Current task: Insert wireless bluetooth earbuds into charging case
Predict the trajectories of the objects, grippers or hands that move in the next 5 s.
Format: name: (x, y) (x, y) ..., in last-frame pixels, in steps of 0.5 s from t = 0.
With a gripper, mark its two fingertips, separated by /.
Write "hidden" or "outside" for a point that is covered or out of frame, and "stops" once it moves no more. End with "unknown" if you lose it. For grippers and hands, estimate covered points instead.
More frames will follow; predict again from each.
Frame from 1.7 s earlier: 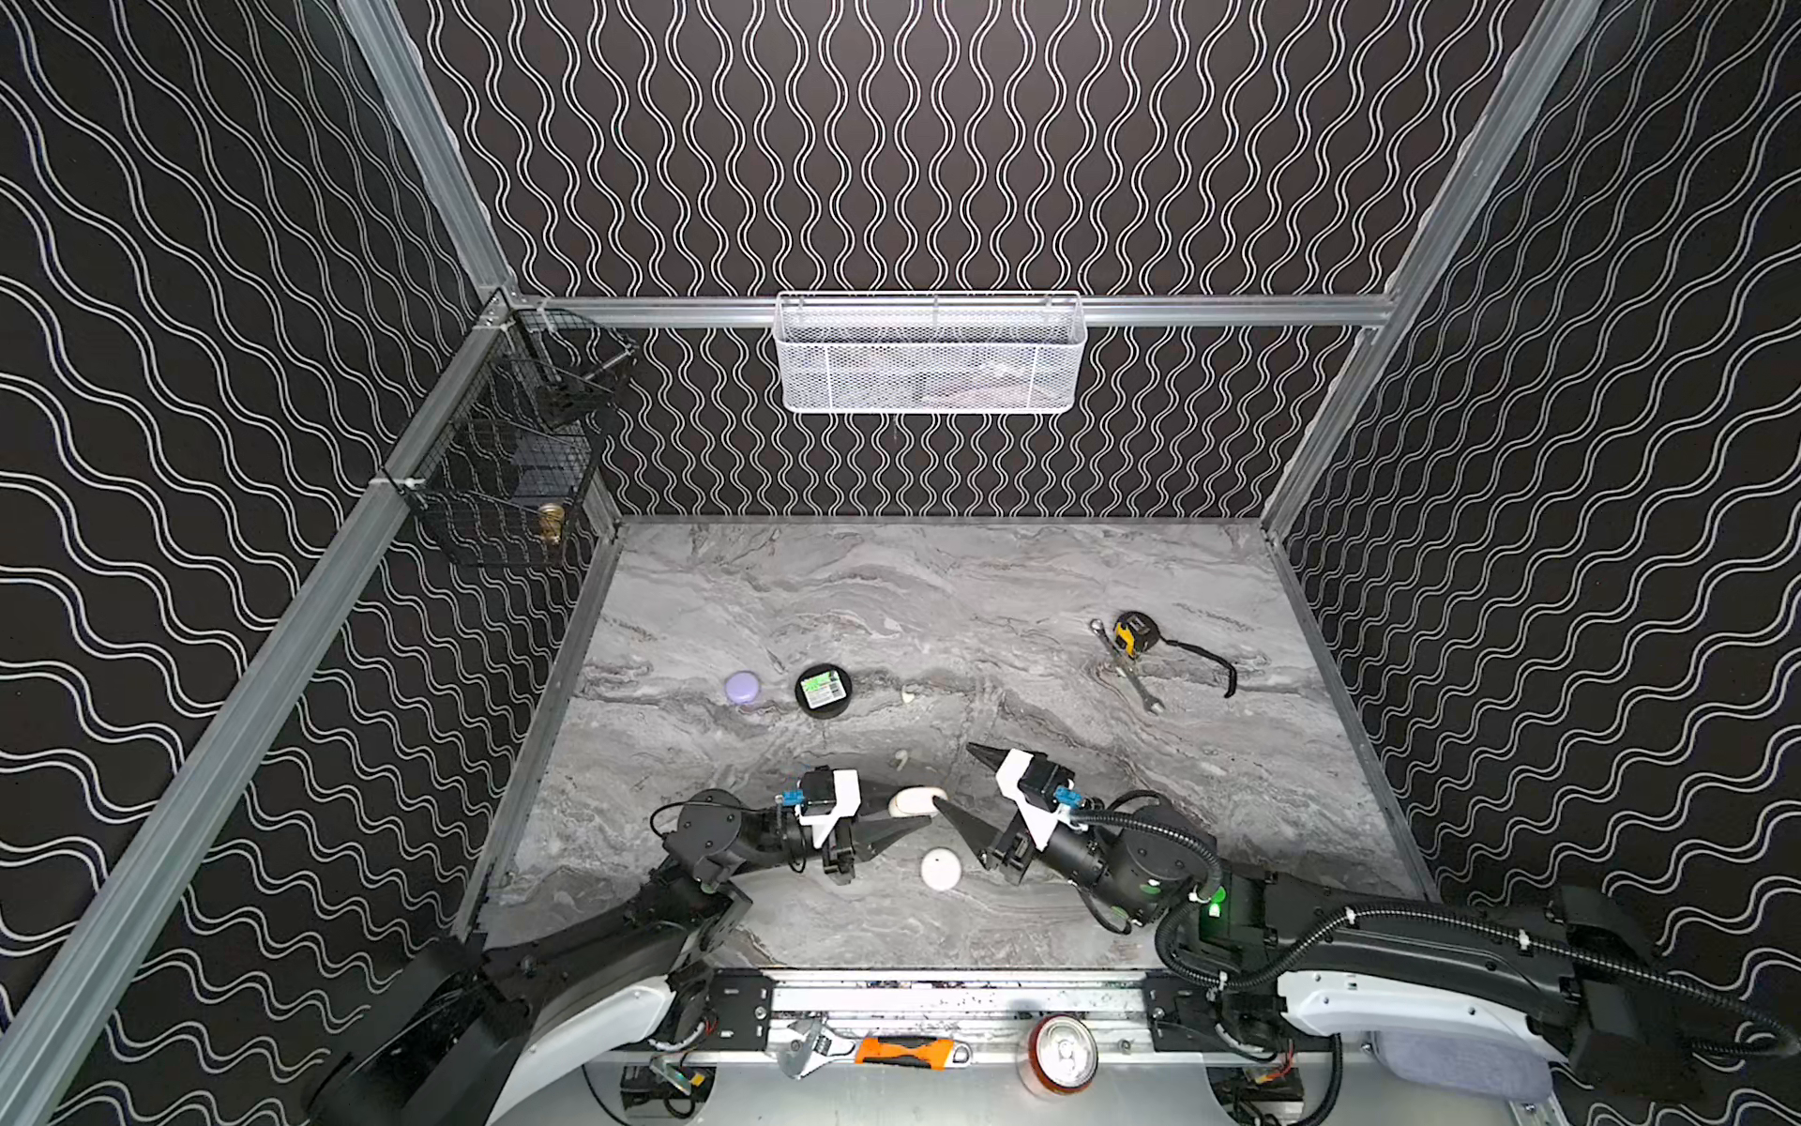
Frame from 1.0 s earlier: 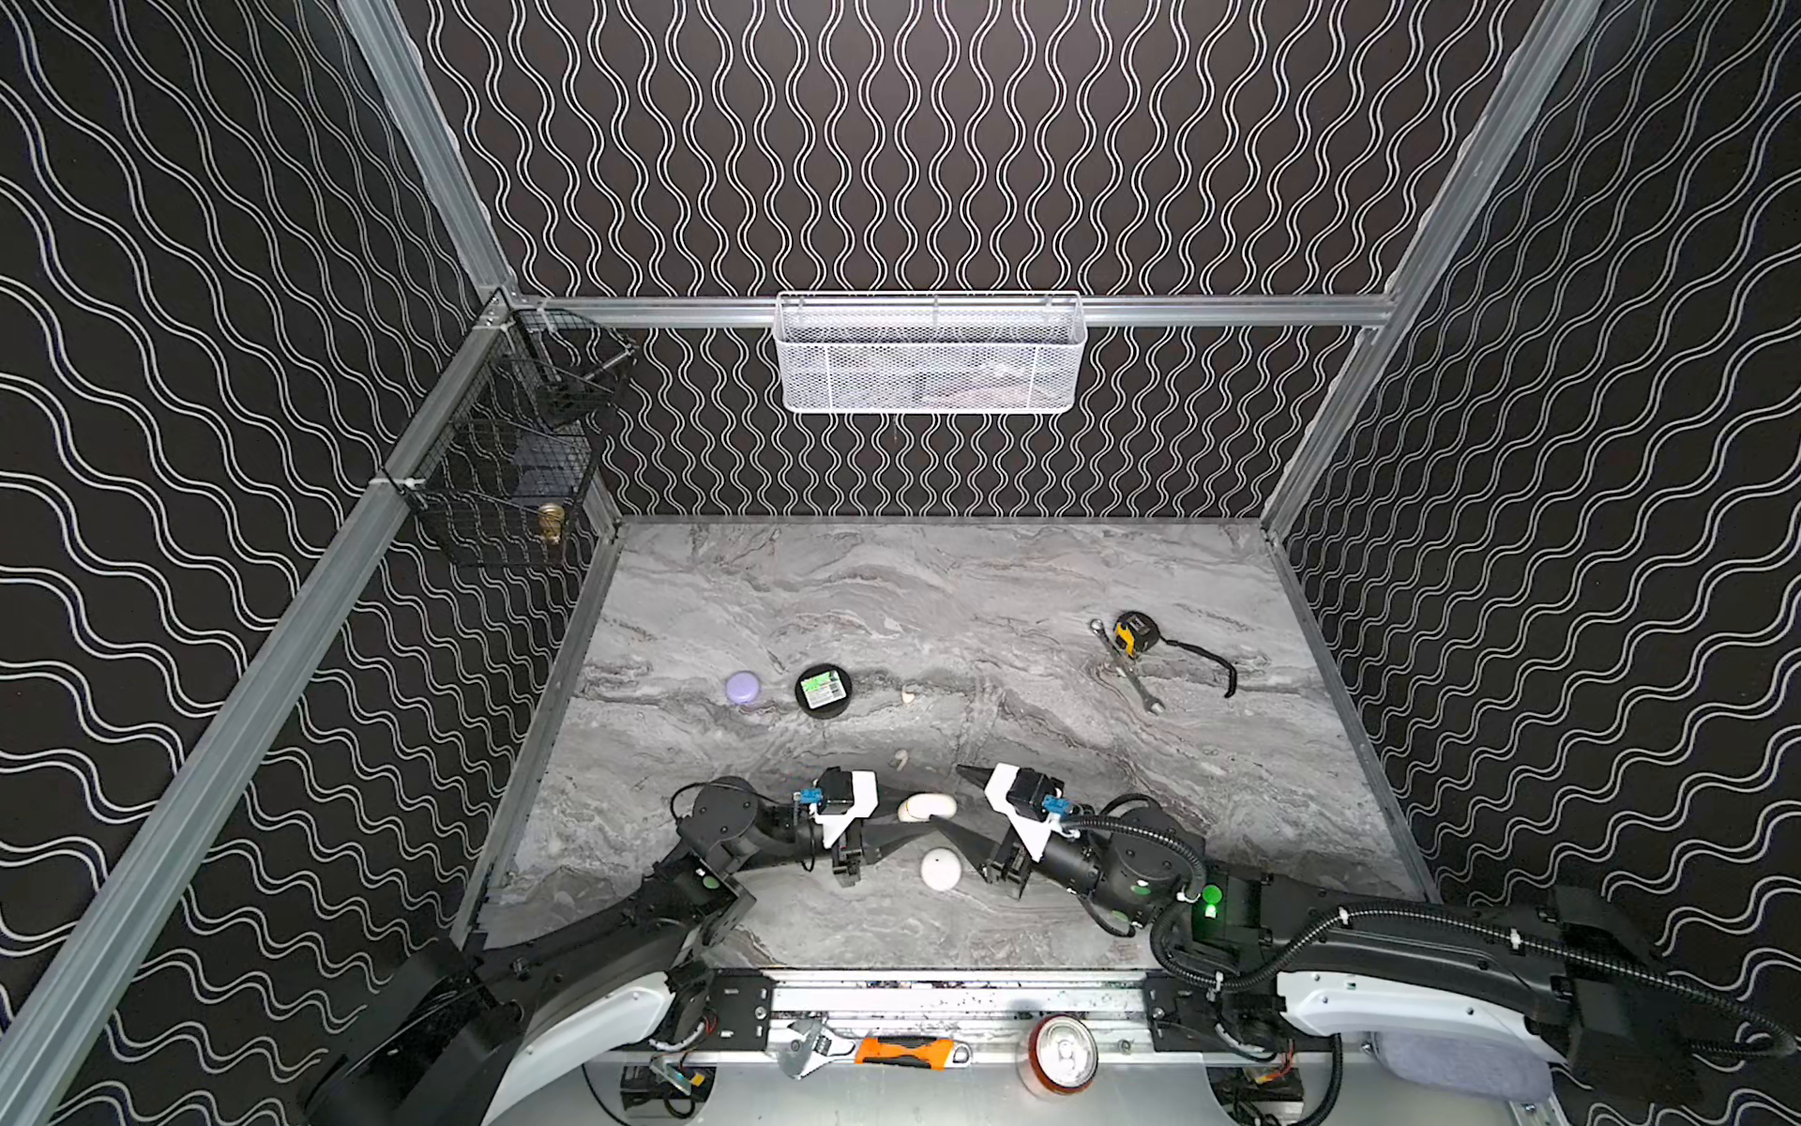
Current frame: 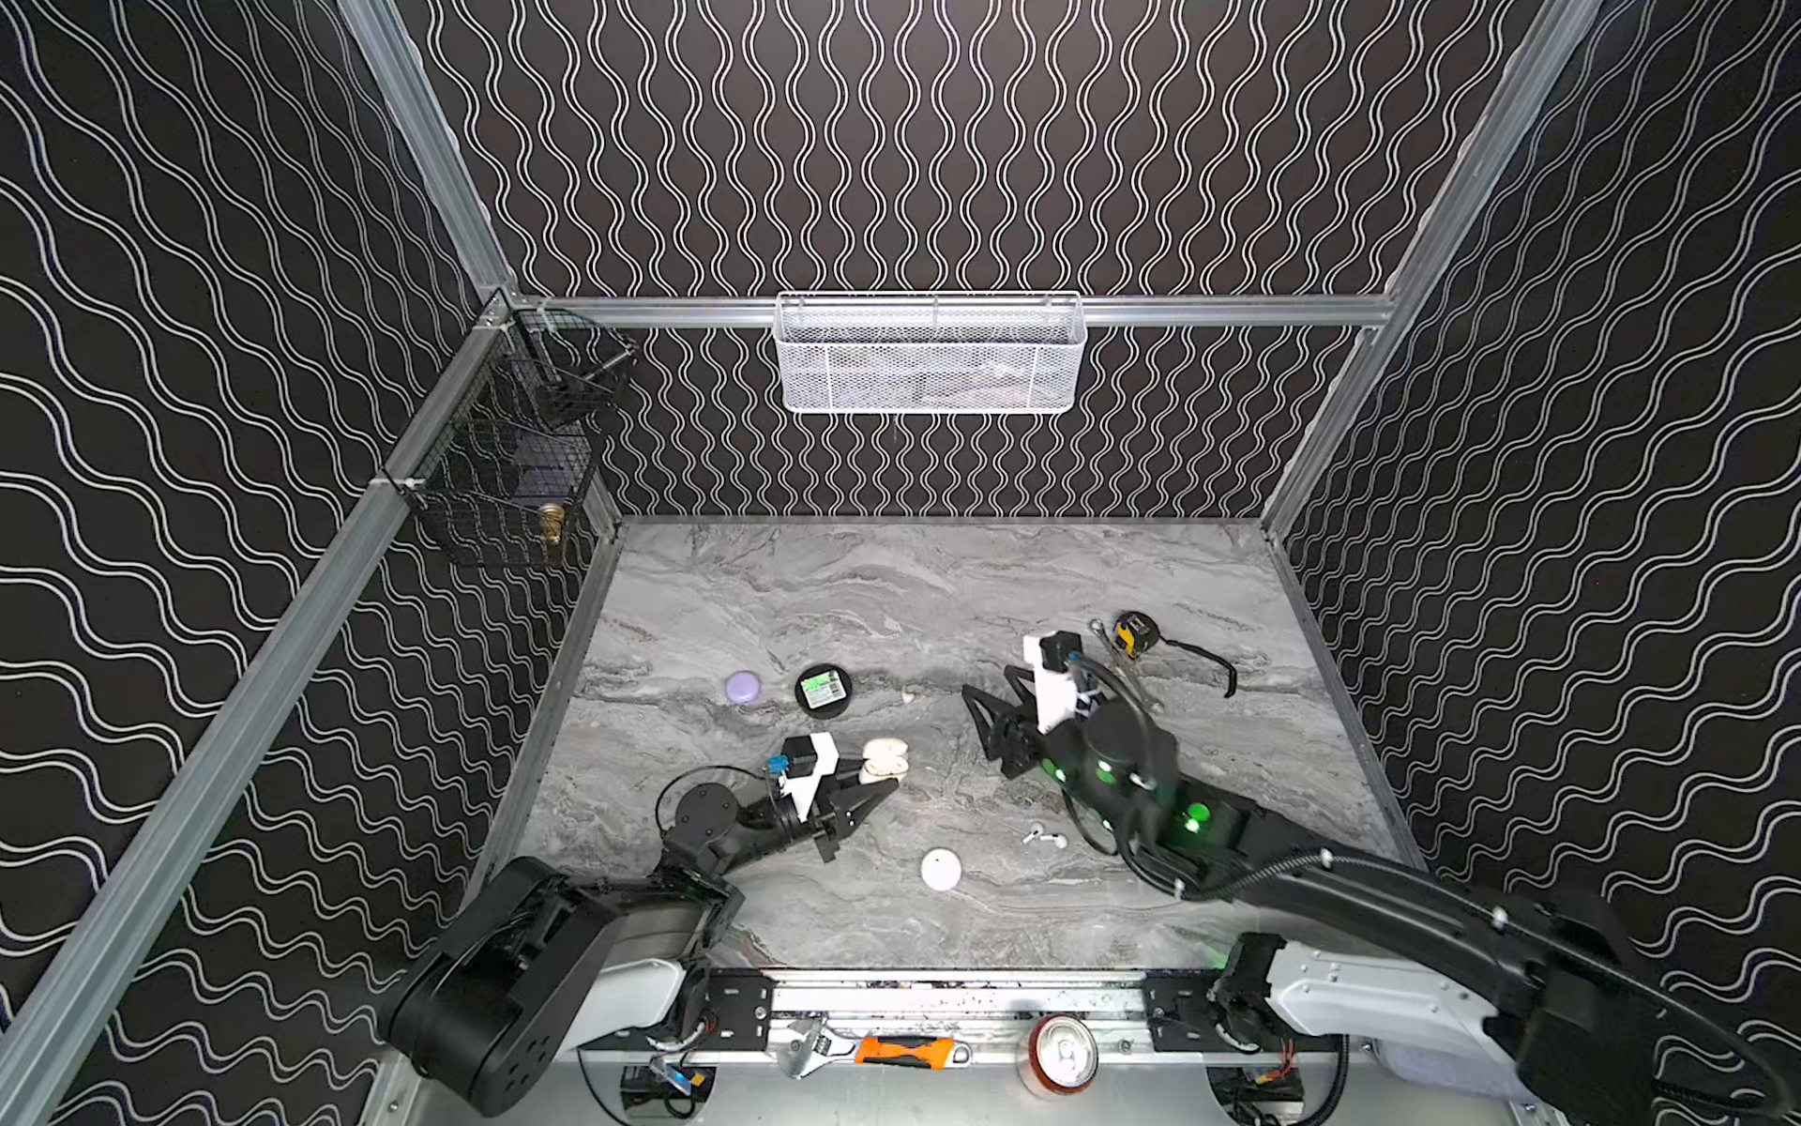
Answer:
white earbud charging case: (884, 760) (863, 744) (843, 729) (828, 723) (817, 721) stops
left gripper: (884, 757)/(898, 783) (864, 742)/(881, 764) (845, 726)/(864, 746) (832, 721)/(852, 739) (822, 721)/(842, 738) stops
right gripper: (962, 687)/(1005, 667) (931, 721)/(964, 703) (900, 754)/(923, 740) (888, 768)/(909, 753) (887, 773)/(909, 756) (893, 779)/(914, 762) (893, 776)/(912, 759) stops

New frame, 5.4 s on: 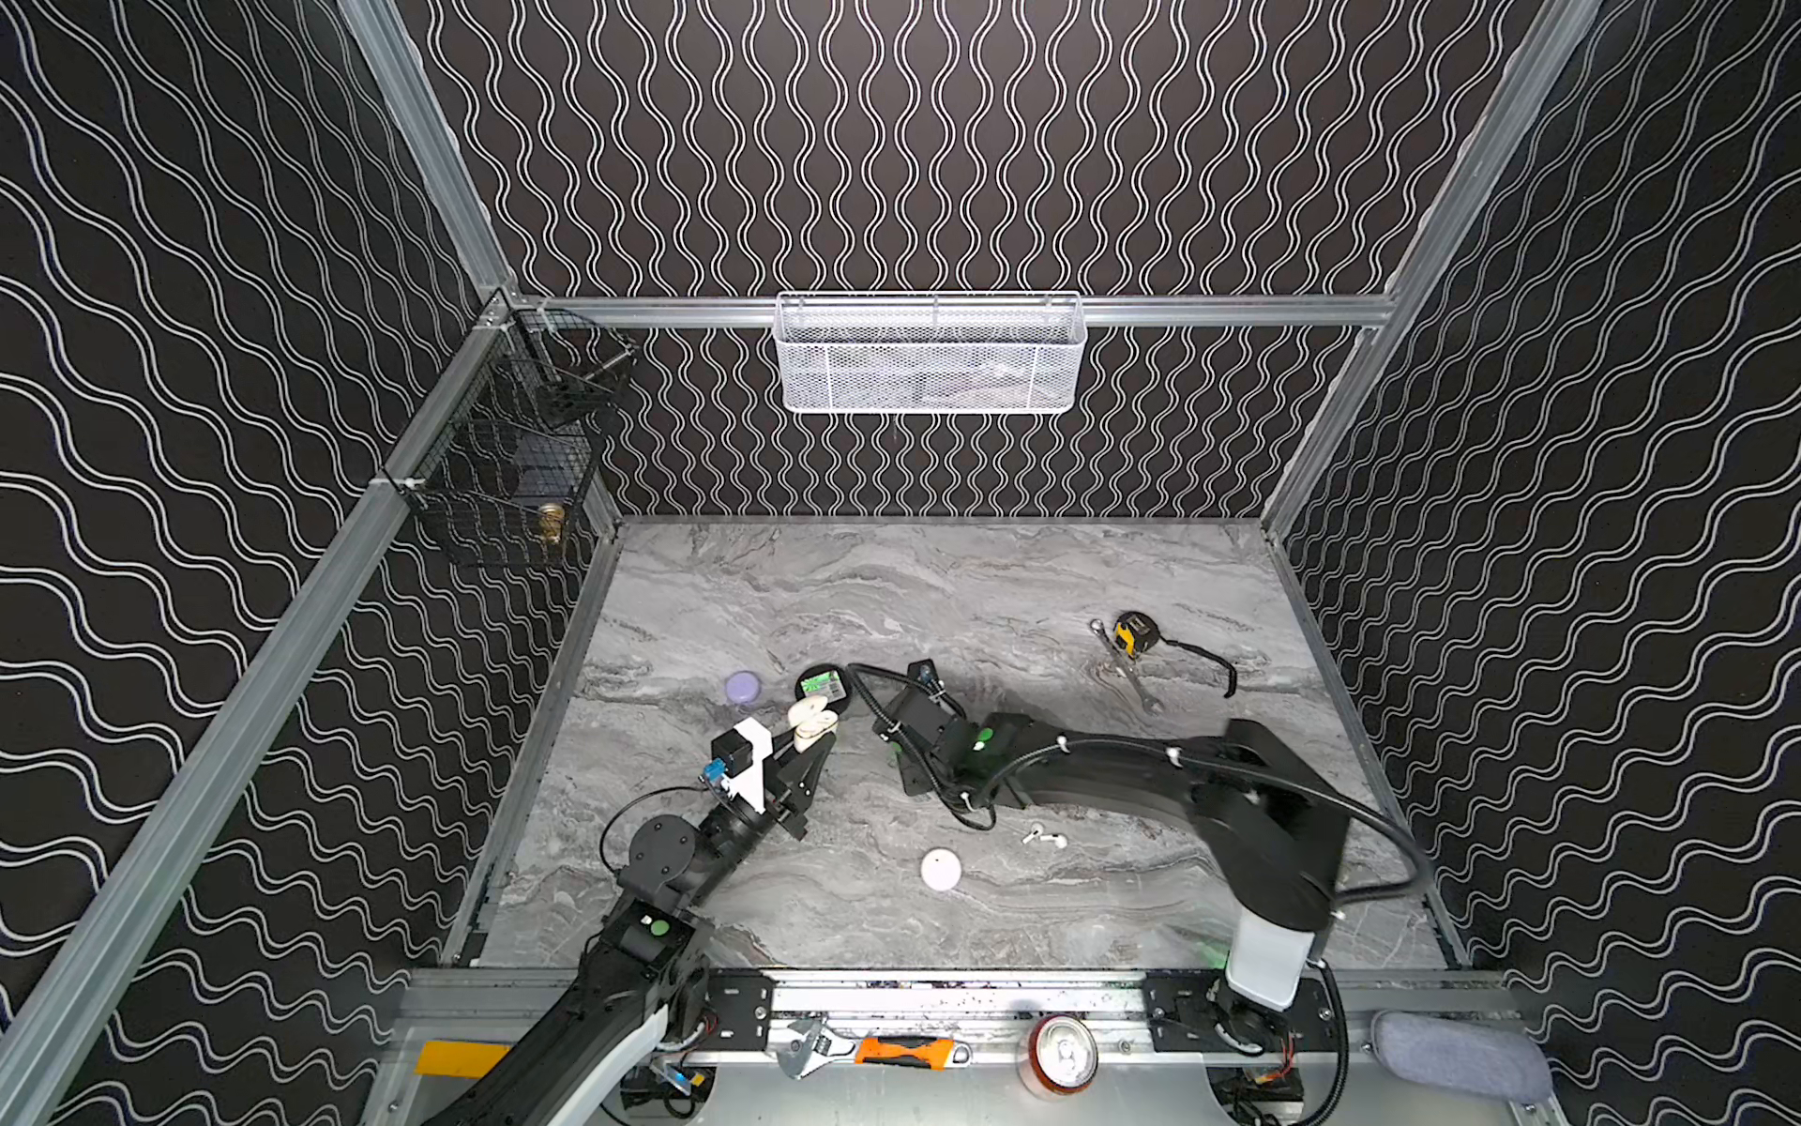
white earbud charging case: (810, 721) (824, 721) (833, 719) (847, 728) (857, 746) stops
small white earbud: hidden hidden hidden hidden (903, 728) (889, 752) (884, 754) (878, 746) (881, 749) (880, 757) (874, 763)
left gripper: (816, 718)/(836, 735) (830, 718)/(850, 738) (841, 716)/(859, 736) (854, 726)/(871, 746) (864, 745)/(879, 766) (867, 754)/(881, 777) stops
right gripper: (900, 757)/(912, 749) (906, 743)/(917, 735) (917, 699)/(933, 689) (910, 692)/(929, 680) (893, 735)/(909, 721) (881, 757)/(898, 740) (875, 760)/(889, 743) (870, 752)/(884, 735) (873, 755)/(887, 738) (872, 763)/(887, 747) (866, 768)/(883, 753)

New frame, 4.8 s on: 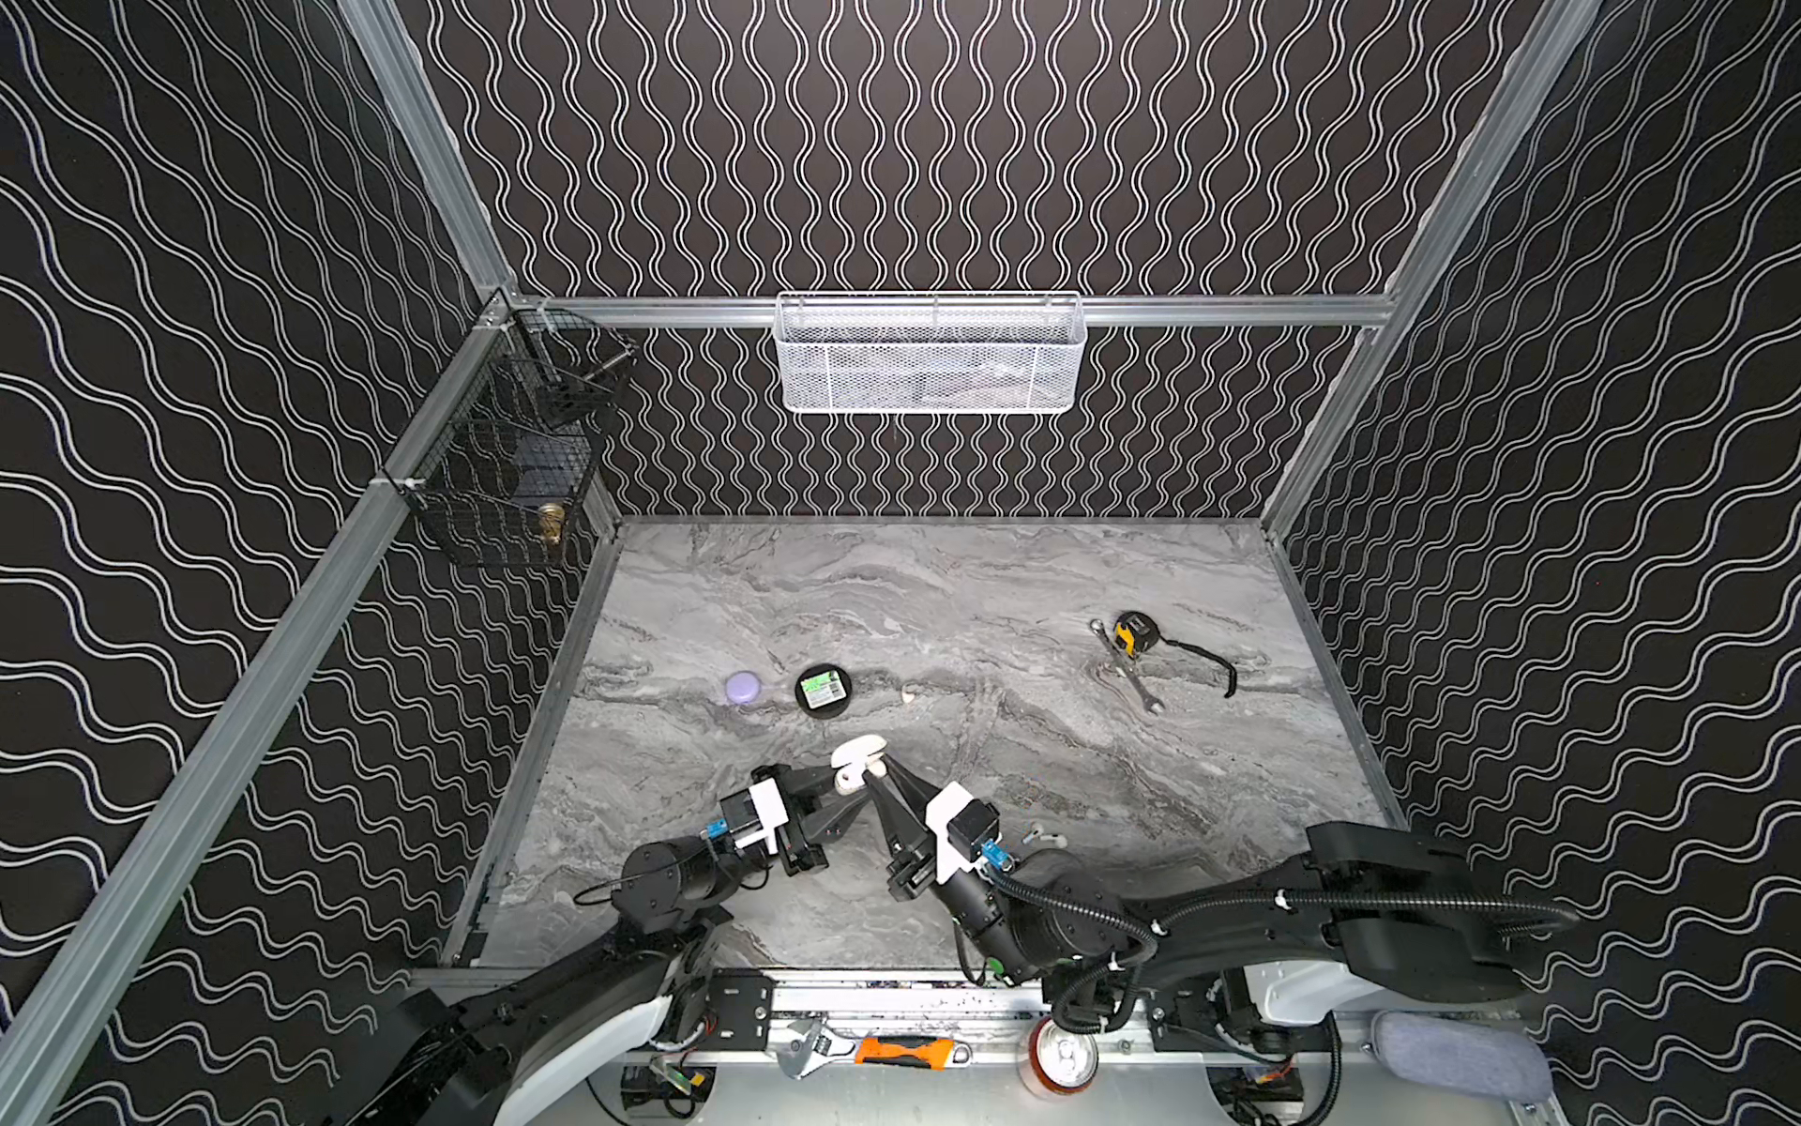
white earbud charging case: (858, 760) (851, 751) (850, 751) (853, 751) (855, 752) (855, 762) (853, 757) (854, 733) (853, 715) (864, 721) (884, 739)
small white earbud: (875, 766) (873, 759) (870, 744) (872, 736) (872, 732) hidden (909, 808) stops
left gripper: (861, 763)/(875, 785) (856, 753)/(870, 776) (855, 752)/(870, 774) (858, 751)/(872, 774) (859, 749)/(874, 771) (861, 748)/(878, 770) (861, 743)/(878, 766) (857, 721)/(875, 742) (853, 707)/(873, 726) (866, 711)/(884, 732) (886, 729)/(901, 753)
right gripper: (867, 771)/(884, 757) (864, 764)/(881, 748) (859, 749)/(876, 732) (861, 742)/(878, 725) (865, 735)/(882, 718) (885, 723)/(904, 709) (903, 723)/(920, 709) (914, 764)/(931, 751) (920, 800)/(937, 787) (917, 801)/(946, 770) (918, 787)/(953, 736)

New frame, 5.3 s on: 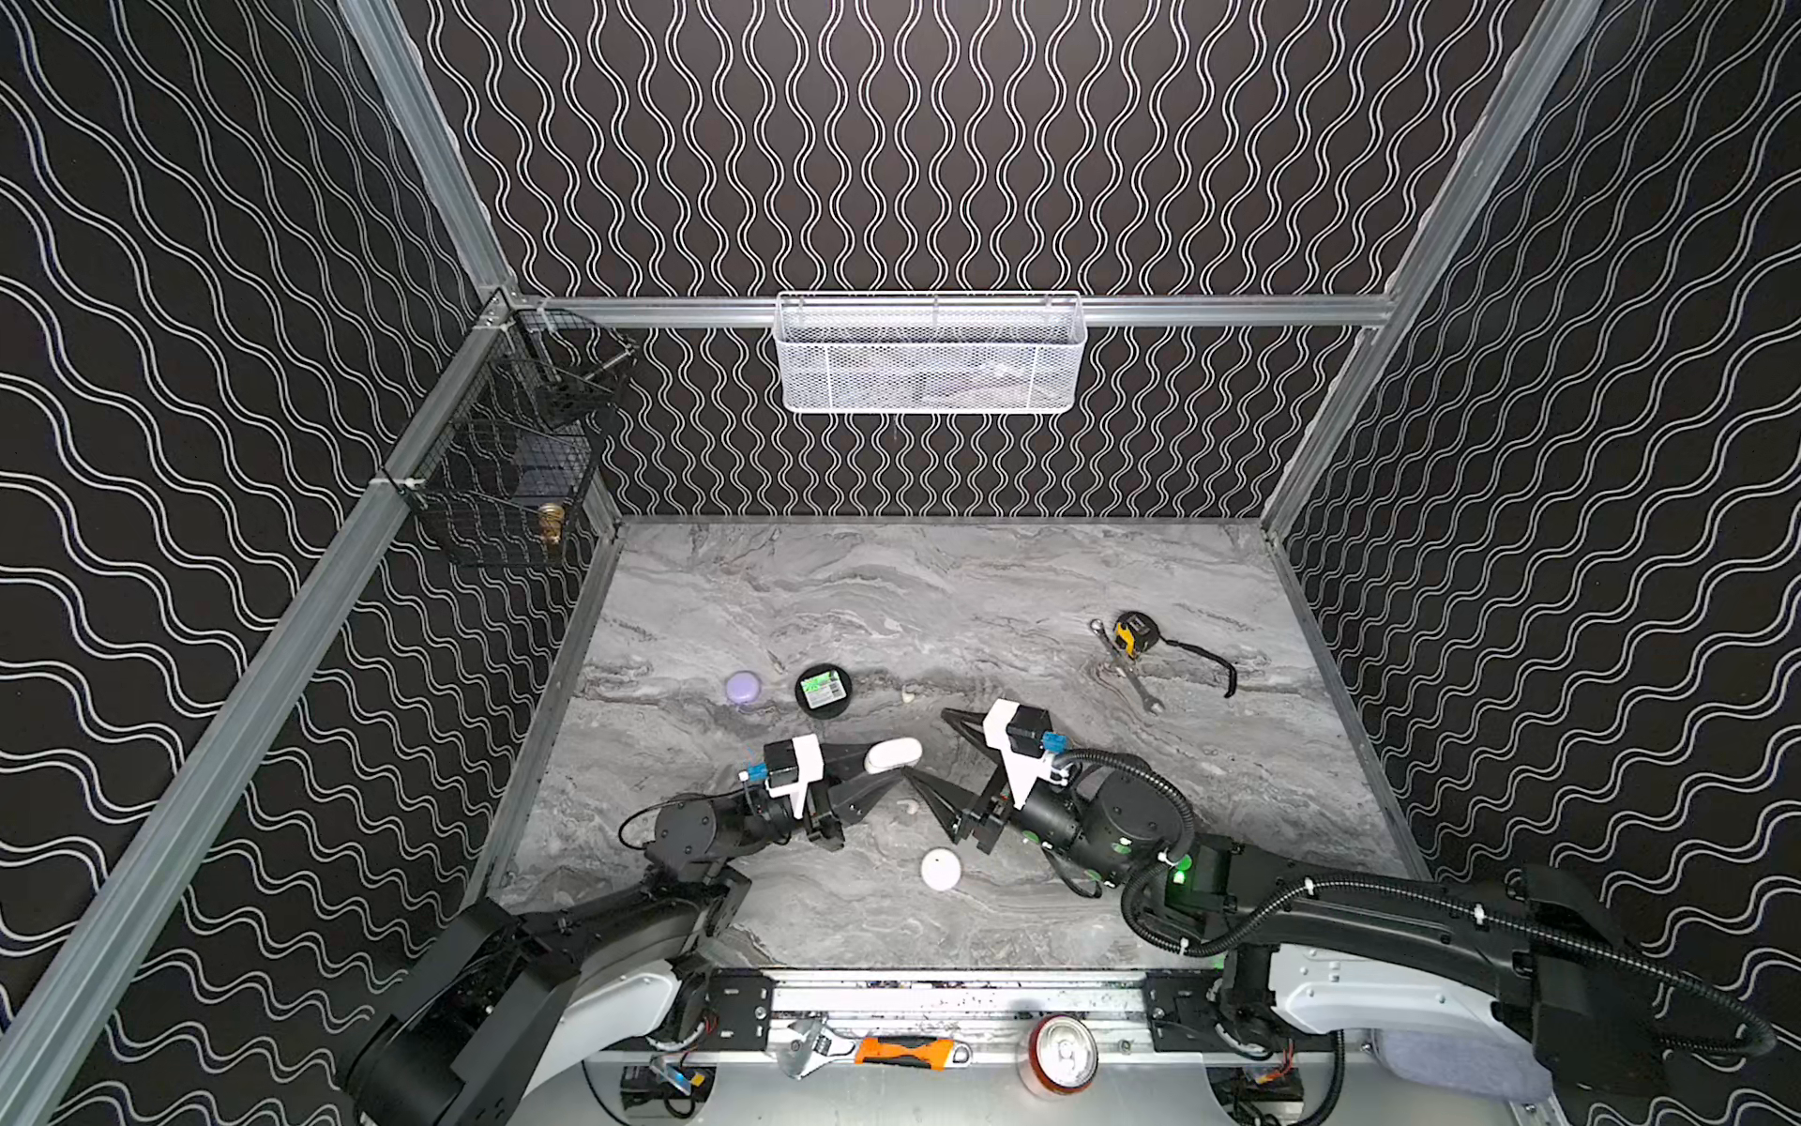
white earbud charging case: (892, 754) (900, 766) (906, 763) (894, 750) (882, 737) (865, 723) (821, 698) stops
left gripper: (895, 746)/(906, 771) (900, 754)/(912, 783) (909, 763)/(923, 791) (899, 749)/(913, 775) (889, 735)/(903, 759) (873, 721)/(888, 742) (824, 698)/(846, 715) stops
right gripper: (906, 768)/(943, 712) (898, 777)/(931, 718) (912, 738)/(943, 692) (898, 721)/(933, 684) (884, 705)/(923, 675) (881, 703)/(920, 680) (908, 744)/(943, 732) (900, 811)/(926, 794) (900, 825)/(926, 808) (912, 825)/(929, 811) (922, 827)/(936, 814)

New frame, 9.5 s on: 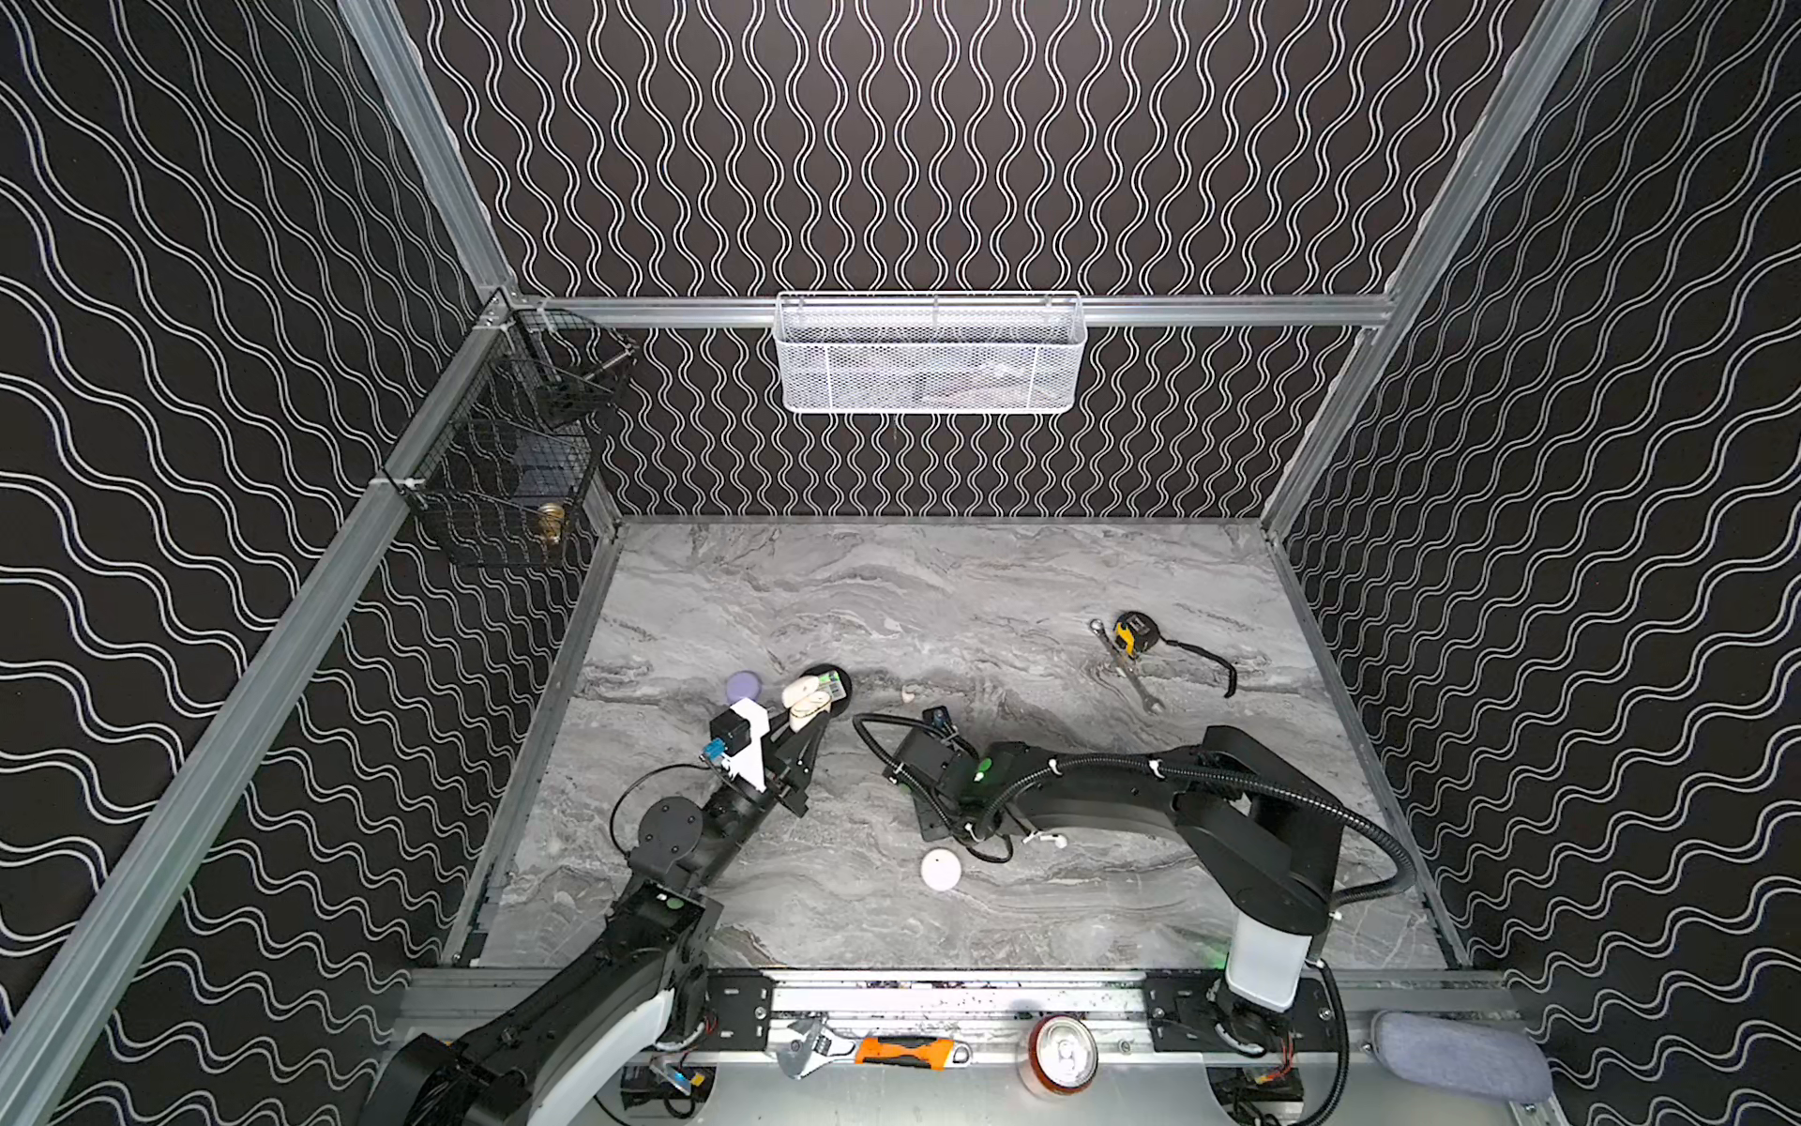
white earbud charging case: (805, 701) (805, 701) (809, 700) (824, 706) (836, 727) (836, 734) (836, 735) (836, 735) (836, 735) (838, 732) (854, 740)
left gripper: (808, 698)/(830, 715) (808, 698)/(830, 715) (812, 698)/(835, 715) (830, 704)/(851, 723) (845, 725)/(862, 744) (845, 731)/(862, 753) (844, 732)/(861, 754) (844, 732)/(861, 754) (844, 732)/(861, 754) (842, 732)/(859, 752) (860, 737)/(877, 759)
right gripper: (923, 830)/(934, 819) (925, 830)/(936, 821) (924, 810)/(935, 802) (903, 740)/(918, 730) (870, 716)/(887, 703) (859, 720)/(876, 703) (857, 720)/(874, 704) (853, 719)/(871, 704) (850, 718)/(870, 704) (847, 736)/(896, 701) (928, 682)/(947, 669)

